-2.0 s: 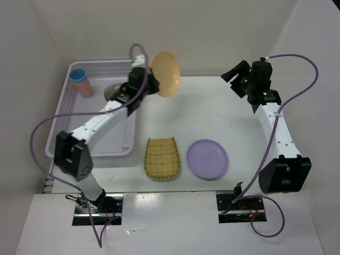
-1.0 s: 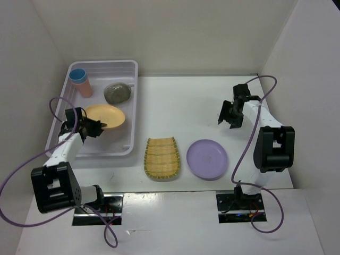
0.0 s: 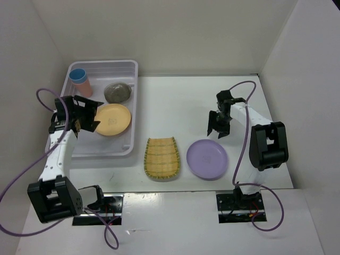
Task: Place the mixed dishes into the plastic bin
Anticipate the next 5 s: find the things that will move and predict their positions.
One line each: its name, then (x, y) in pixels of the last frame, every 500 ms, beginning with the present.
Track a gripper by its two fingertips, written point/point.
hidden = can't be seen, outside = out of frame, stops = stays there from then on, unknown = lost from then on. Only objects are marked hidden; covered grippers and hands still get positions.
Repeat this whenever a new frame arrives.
purple plate: (207, 159) (207, 159) (208, 155) (203, 140) (199, 125) (198, 122) (198, 121) (197, 117) (193, 109) (184, 104) (180, 97)
robot's left gripper: (99, 121)/(102, 103) (92, 114)/(95, 97) (92, 114)/(96, 98) (92, 111)/(97, 95) (98, 102)/(108, 89) (118, 86)/(133, 80) (145, 85)/(160, 83) (160, 91)/(176, 91) (162, 103)/(177, 104) (163, 102)/(177, 102) (166, 104)/(171, 103)
robot's right gripper: (208, 135)/(218, 137) (204, 141)/(214, 142) (202, 141)/(213, 141) (197, 125)/(208, 127) (208, 101)/(219, 104) (216, 116)/(226, 119) (211, 120)/(220, 122) (213, 120)/(213, 120) (212, 111)/(212, 111) (202, 106)/(202, 106) (199, 99)/(199, 99)

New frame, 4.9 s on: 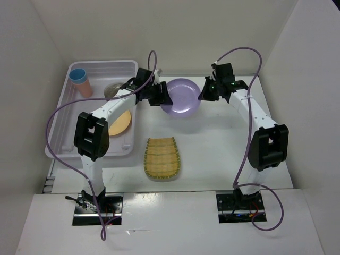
purple plate: (181, 97) (180, 95) (128, 89) (108, 104) (111, 116) (111, 120) stops
woven bamboo tray: (162, 158) (162, 158) (162, 158) (162, 158) (162, 158) (162, 158) (162, 158) (161, 159) (164, 155) (180, 126) (177, 116)
robot's left gripper: (165, 105)/(172, 104) (164, 101)/(165, 100) (111, 99)/(112, 98) (97, 116)/(98, 115) (100, 130)/(106, 120) (88, 118)/(98, 104) (85, 110)/(96, 98) (87, 110)/(98, 98) (94, 107)/(105, 97) (139, 108)/(147, 107) (156, 115)/(166, 114)
robot's right gripper: (199, 98)/(199, 98) (192, 99)/(199, 100) (172, 104)/(181, 104) (175, 125)/(184, 124) (174, 133)/(184, 131) (174, 140)/(184, 138) (173, 149)/(182, 146) (170, 152)/(174, 150) (170, 148)/(170, 148) (190, 118)/(190, 118) (188, 112)/(188, 112)

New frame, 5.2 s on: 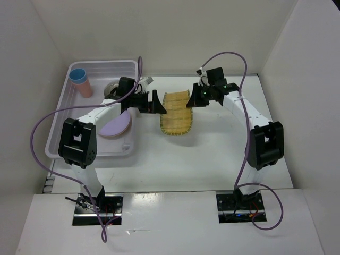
woven bamboo tray: (176, 113) (174, 112) (172, 112) (171, 106) (140, 93) (109, 90) (108, 110) (110, 117) stops
robot's left gripper: (156, 112)/(166, 112) (159, 113)/(165, 112) (164, 112)/(165, 112) (164, 109)/(164, 109) (145, 91)/(145, 91) (104, 97)/(104, 97) (100, 114)/(100, 114) (103, 124)/(103, 122) (88, 120)/(98, 107) (80, 105)/(96, 98) (89, 104)/(107, 102)
robot's right gripper: (188, 106)/(188, 106) (186, 104)/(186, 104) (184, 104)/(184, 104) (183, 101)/(185, 101) (180, 88)/(187, 89) (197, 87)/(205, 90) (199, 90)/(208, 94) (200, 90)/(209, 94) (199, 90)/(209, 94) (210, 93)/(225, 97) (212, 90)/(229, 94)

